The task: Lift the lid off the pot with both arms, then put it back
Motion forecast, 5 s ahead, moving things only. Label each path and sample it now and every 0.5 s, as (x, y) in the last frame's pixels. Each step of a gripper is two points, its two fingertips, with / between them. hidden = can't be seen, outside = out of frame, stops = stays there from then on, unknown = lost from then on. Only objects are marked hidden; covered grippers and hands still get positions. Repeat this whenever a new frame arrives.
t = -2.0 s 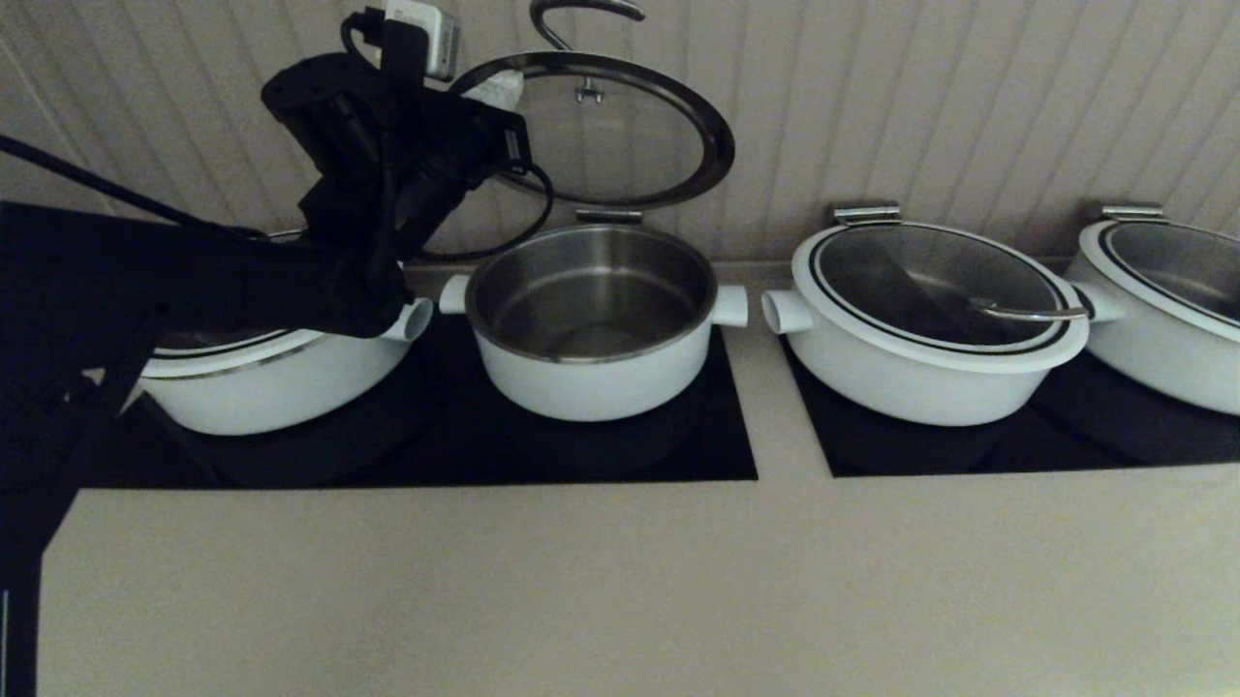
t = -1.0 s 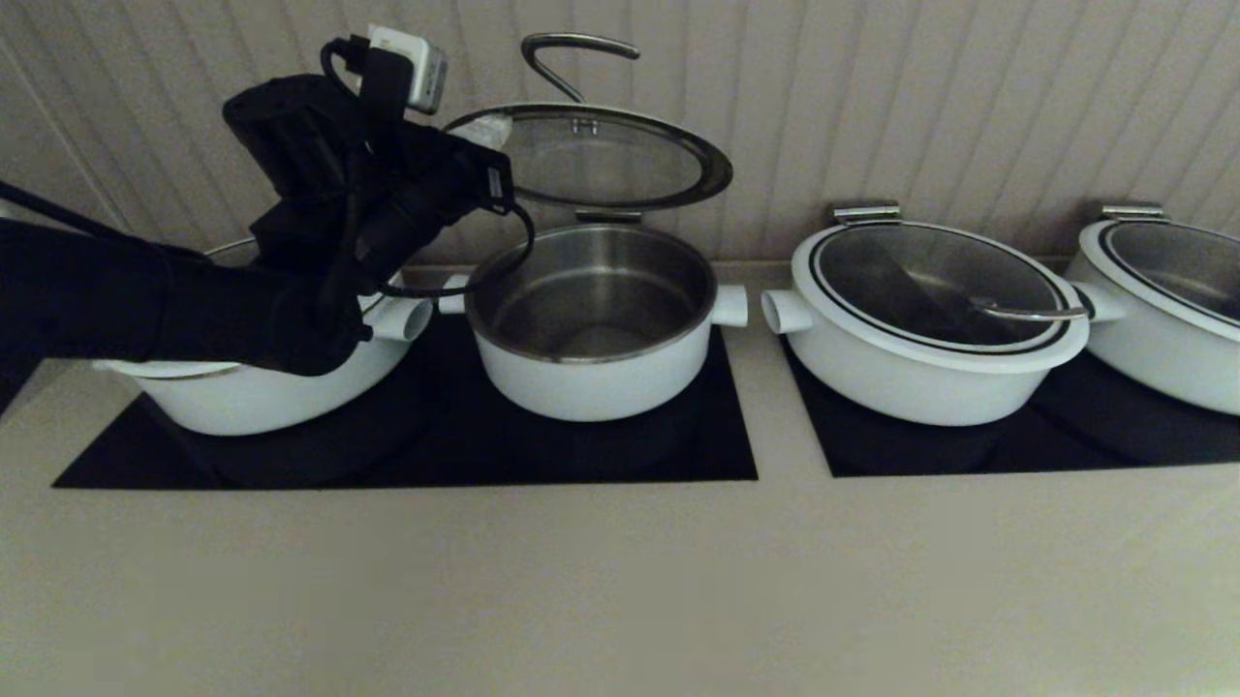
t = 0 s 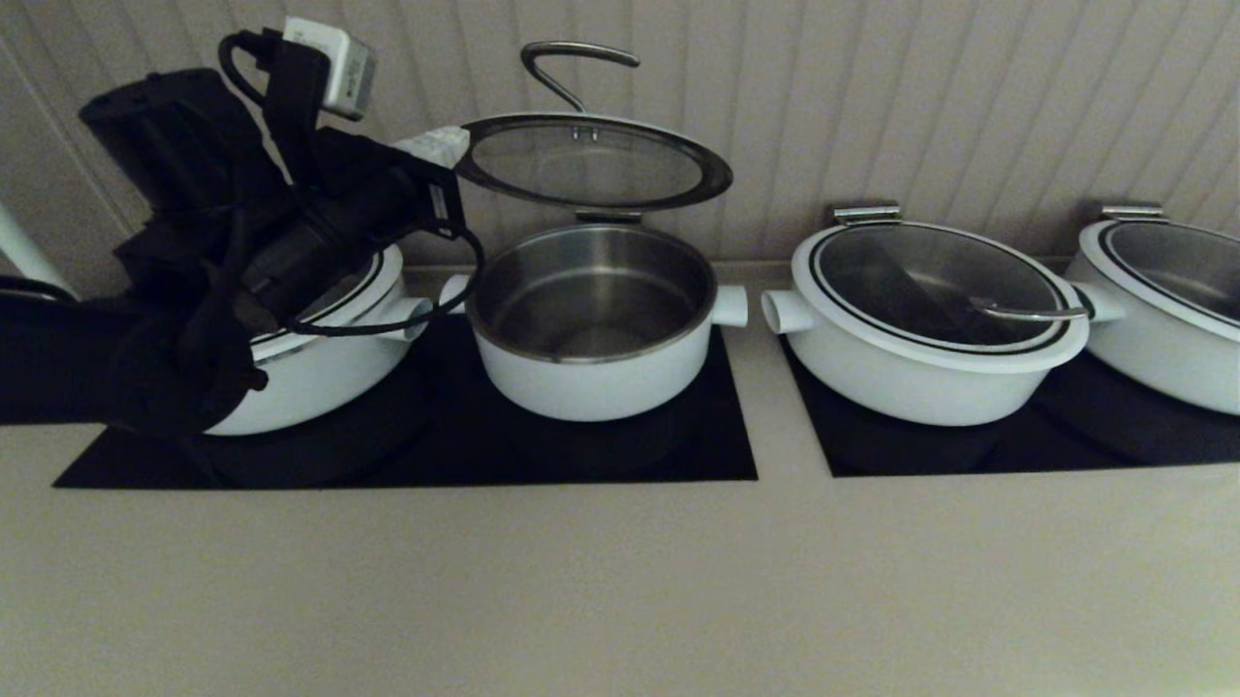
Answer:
robot's left gripper: (461, 127)/(464, 128) (411, 61)/(415, 62) outside (435, 40)/(438, 43) (461, 96)/(463, 98) (464, 88)/(467, 91) (465, 127)/(468, 129) (460, 153)/(463, 156) (447, 124)/(450, 127) (466, 110)/(469, 112) (487, 127)/(489, 130)

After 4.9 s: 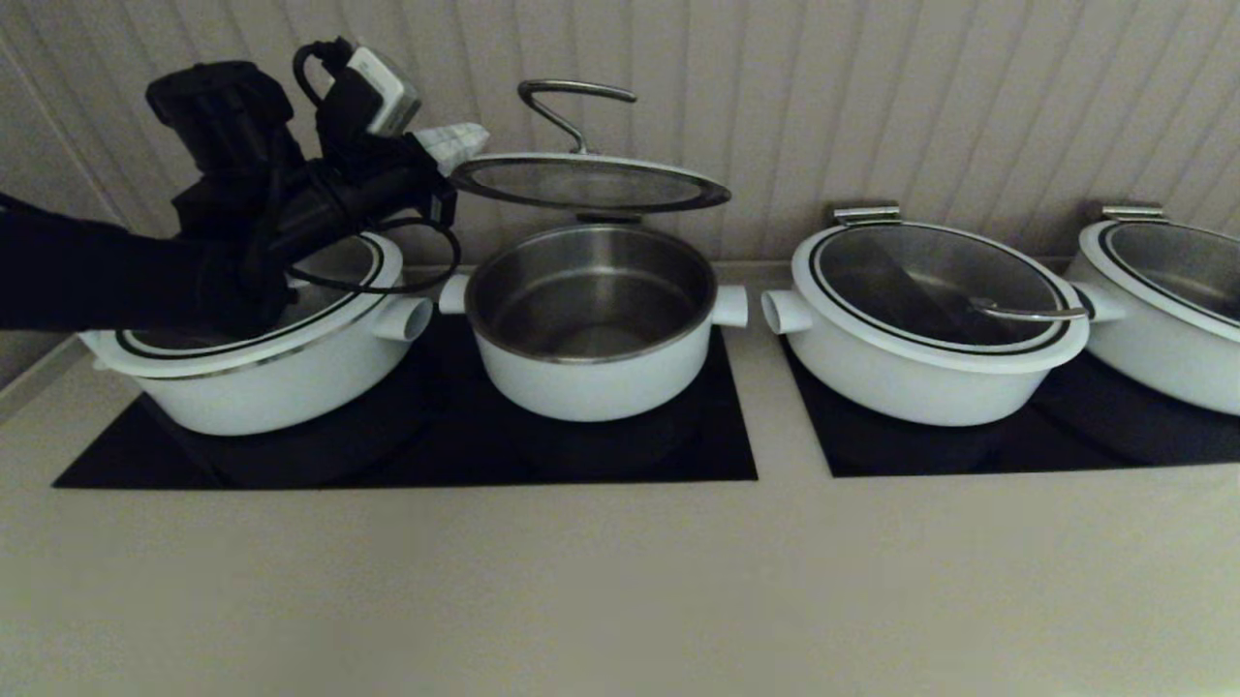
glass pot lid with metal handle: (585, 184) (585, 193) (585, 206) (585, 220) (587, 236) (587, 249) (589, 263) (589, 275) (589, 287) stops
robot's left gripper: (484, 123)/(487, 125) (489, 135)/(491, 137) (490, 166)/(493, 168) (489, 189)/(491, 191) (500, 217)/(502, 219) (508, 235)/(510, 237) (510, 268)/(512, 270) (515, 286)/(516, 288) (521, 303)/(522, 305) (526, 318)/(527, 320) (527, 323)/(528, 325)

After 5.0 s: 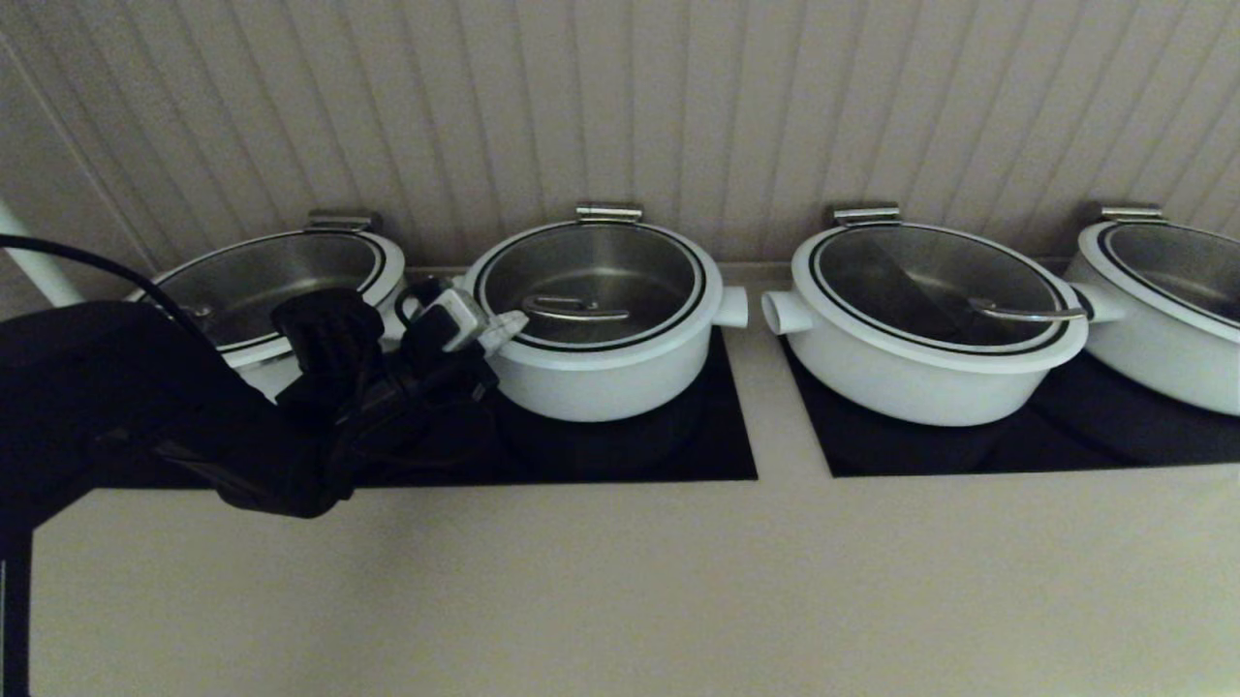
robot's left gripper: (527, 323)/(528, 325) (522, 320)/(524, 322) (509, 322)/(511, 324) (481, 326)/(483, 328) (410, 327)/(413, 330) (280, 443)/(284, 445) (129, 595)/(135, 596) outside outside stops

